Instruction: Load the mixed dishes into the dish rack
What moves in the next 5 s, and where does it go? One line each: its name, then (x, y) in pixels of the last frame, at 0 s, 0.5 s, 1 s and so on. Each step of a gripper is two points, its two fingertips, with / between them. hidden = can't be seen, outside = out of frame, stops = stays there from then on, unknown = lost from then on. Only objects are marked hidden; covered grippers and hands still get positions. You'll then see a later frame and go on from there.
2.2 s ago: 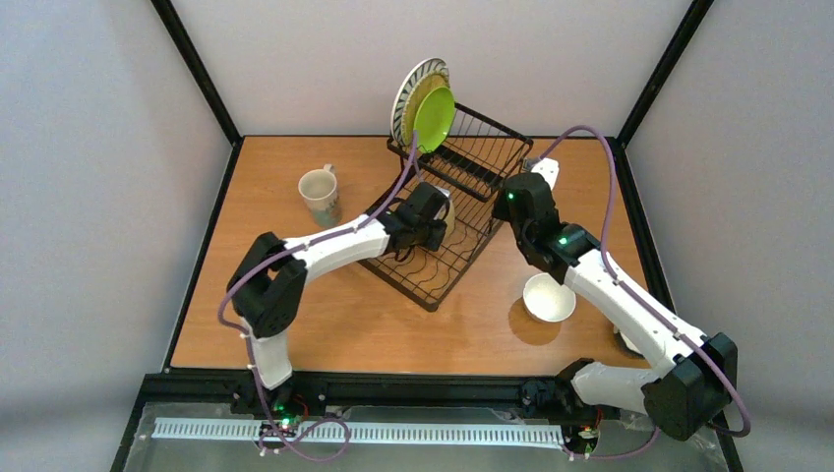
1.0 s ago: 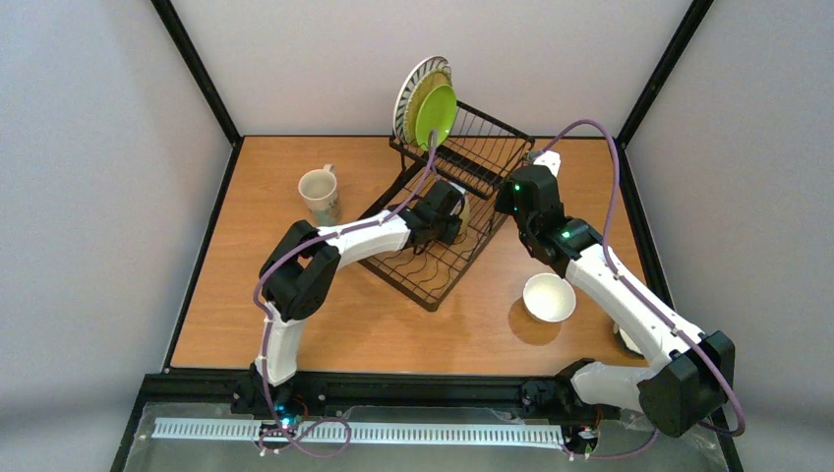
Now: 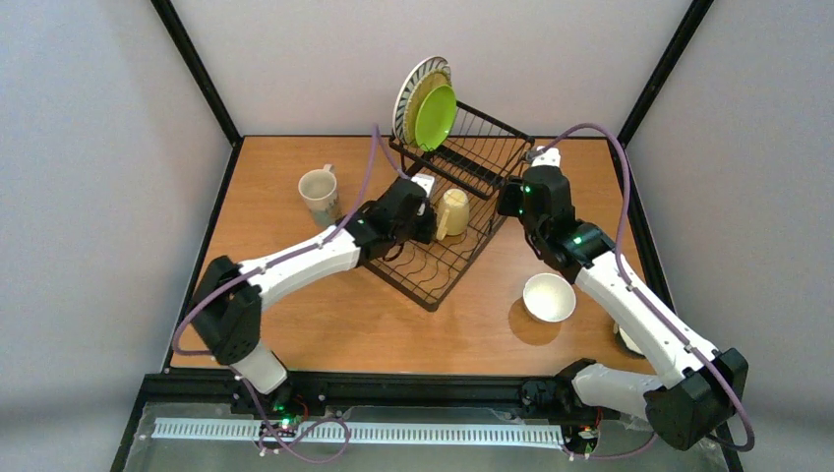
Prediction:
yellow mug: (452, 214) (452, 214) (452, 214) (452, 214) (456, 211) (465, 204) (474, 197) (479, 191) stops
left gripper: (427, 223)/(434, 235) (390, 222)/(392, 231) (363, 227)/(364, 234) (336, 232)/(336, 238) (318, 236)/(318, 241) (314, 238)/(314, 243) (311, 241)/(311, 246) (311, 243)/(311, 248) (314, 244)/(314, 249) (308, 236)/(308, 241) (313, 219)/(318, 226)
right gripper: (499, 207)/(504, 210) (439, 206)/(444, 209) (437, 213)/(441, 216) (434, 219)/(437, 224) (438, 220)/(440, 226) (451, 214)/(453, 219) (464, 207)/(467, 213) (473, 199)/(475, 205) (475, 205)/(478, 211) (438, 215)/(440, 220) (434, 209)/(439, 213)

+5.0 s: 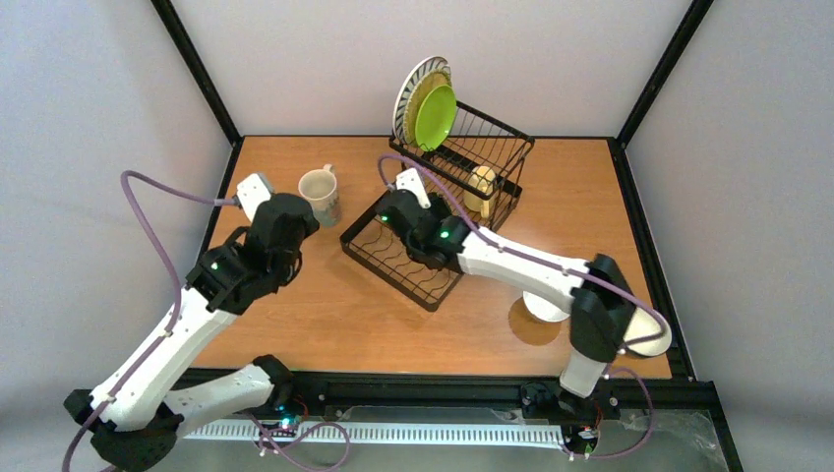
tall cream patterned mug: (321, 197) (321, 197) (321, 197) (321, 197) (324, 197) (328, 198) (329, 199) (327, 208) (309, 200) (285, 194) (307, 206)
left gripper: (313, 219)/(318, 226) (316, 211)/(316, 219) (319, 203)/(314, 213) (322, 196)/(311, 207) (321, 195)/(312, 206) (321, 194)/(313, 205) (319, 194)/(313, 205) (316, 206)/(311, 216) (300, 208)/(295, 217) (276, 213)/(277, 223) (294, 215)/(292, 225)
right gripper: (434, 209)/(439, 213) (434, 210)/(439, 214) (433, 211)/(438, 215) (433, 213)/(438, 216) (433, 214)/(438, 218) (434, 216)/(439, 219) (433, 216)/(439, 220) (430, 216)/(435, 220) (416, 214)/(420, 219) (391, 209)/(393, 215) (372, 201)/(373, 207)

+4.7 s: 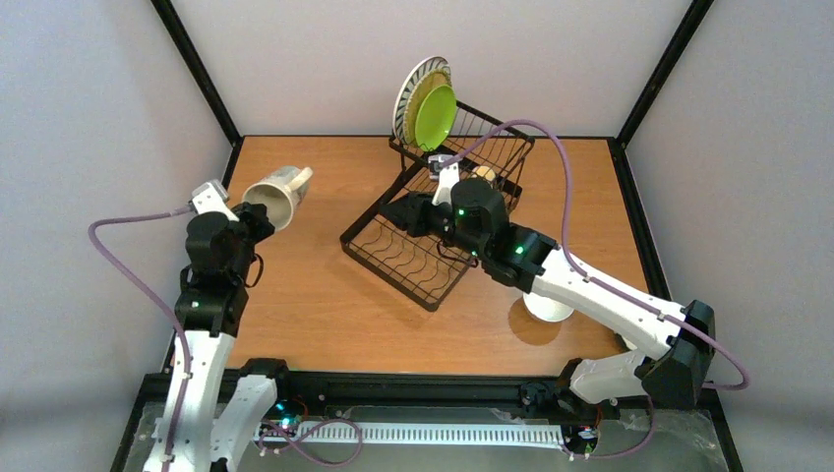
tall cream patterned mug: (276, 197) (327, 213) (340, 216) (346, 219) (349, 225) (349, 225) (348, 220) (348, 214) (343, 207) stops
left gripper: (267, 219)/(271, 229) (311, 213)/(306, 222) (314, 215)/(313, 222) (314, 218)/(312, 225) (317, 223)/(315, 230) (317, 223)/(316, 230) (319, 219)/(317, 226) (319, 214)/(316, 221) (314, 211)/(313, 220) (310, 220)/(313, 232) (312, 222)/(319, 237)
right gripper: (380, 206)/(382, 213) (366, 198)/(367, 203) (387, 232)/(394, 241) (384, 240)/(390, 256) (378, 238)/(382, 257) (366, 234)/(373, 252) (348, 231)/(361, 247) (340, 230)/(353, 243) (337, 228)/(348, 239) (332, 231)/(342, 238) (337, 235)/(345, 240)

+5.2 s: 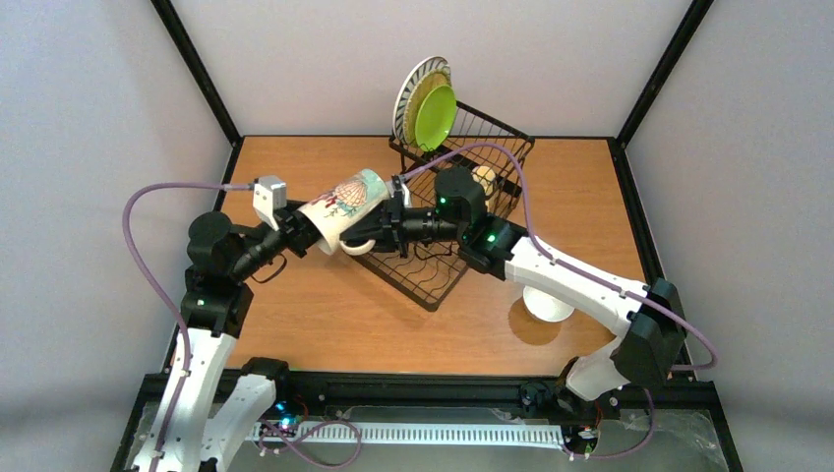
tall cream patterned mug: (345, 210) (359, 202) (371, 188) (382, 195) (393, 206) (408, 203) (411, 206) (410, 213) (412, 208) stops
left gripper: (314, 222)/(322, 237) (325, 215)/(332, 225) (327, 222)/(328, 228) (324, 226)/(324, 232) (321, 229)/(320, 234) (322, 227)/(322, 232) (324, 226)/(324, 231) (326, 227)/(326, 232) (327, 227)/(327, 232) (329, 230)/(328, 235) (341, 235)/(340, 241)
right gripper: (340, 236)/(348, 241) (354, 228)/(362, 233) (363, 216)/(371, 221) (379, 219)/(386, 224) (397, 224)/(403, 230) (408, 227)/(416, 228) (411, 231)/(418, 231) (410, 236)/(418, 235) (413, 229)/(422, 228) (414, 226)/(427, 223) (415, 223)/(432, 220)

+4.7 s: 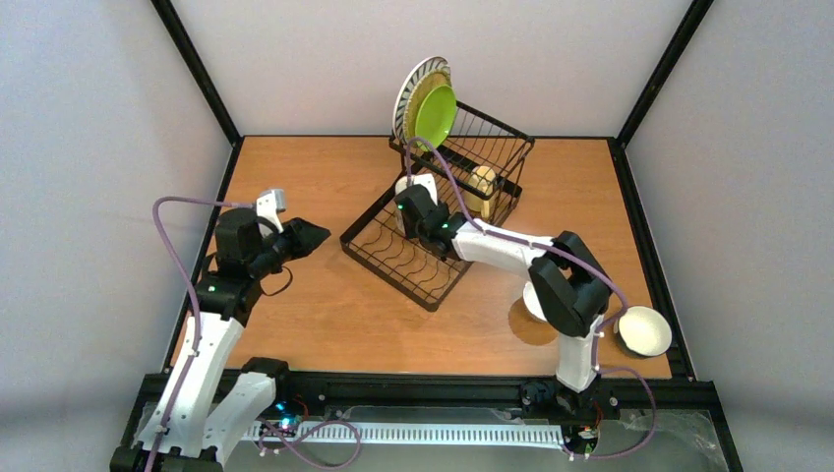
tall cream patterned mug: (413, 207) (413, 207) (413, 207) (413, 207) (428, 194) (437, 185) stops
left gripper: (330, 231)/(328, 236) (349, 239)/(348, 244) (390, 240)/(388, 245) (399, 216)/(397, 223) (415, 202)/(414, 208) (426, 192)/(426, 199) (418, 193)/(417, 199) (397, 203)/(396, 209) (373, 220)/(372, 226) (349, 237)/(348, 243) (349, 240)/(348, 245)
right gripper: (414, 224)/(430, 222) (416, 222)/(434, 219) (434, 209)/(447, 209) (453, 209)/(463, 210) (456, 209)/(464, 210) (457, 210)/(463, 212) (440, 207)/(446, 209) (422, 203)/(427, 206) (418, 203)/(423, 208) (414, 203)/(418, 209) (437, 197)/(440, 202)

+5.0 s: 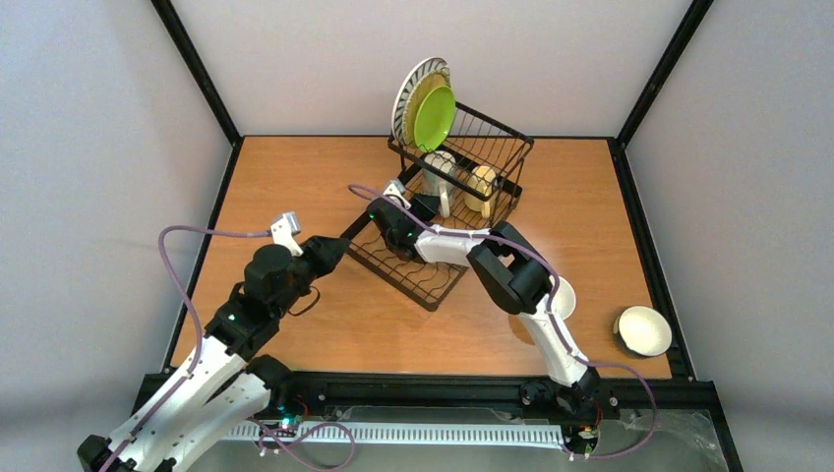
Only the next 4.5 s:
tall cream patterned mug: (439, 183) (444, 175) (444, 172) stops
left gripper: (349, 240)/(348, 245) (351, 240)/(349, 245) (350, 241)/(349, 246) (350, 242)/(348, 247) (349, 243)/(348, 248) (353, 246)/(352, 251) (362, 250)/(360, 255) (369, 251)/(367, 256) (373, 248)/(372, 253) (377, 249)/(376, 254)
right gripper: (437, 197)/(440, 202) (446, 183)/(450, 188) (437, 188)/(441, 193) (429, 194)/(433, 199) (421, 200)/(425, 205) (432, 242)/(437, 247) (474, 277)/(480, 281) (505, 293)/(514, 291) (513, 299)/(527, 292) (518, 303)/(534, 295)

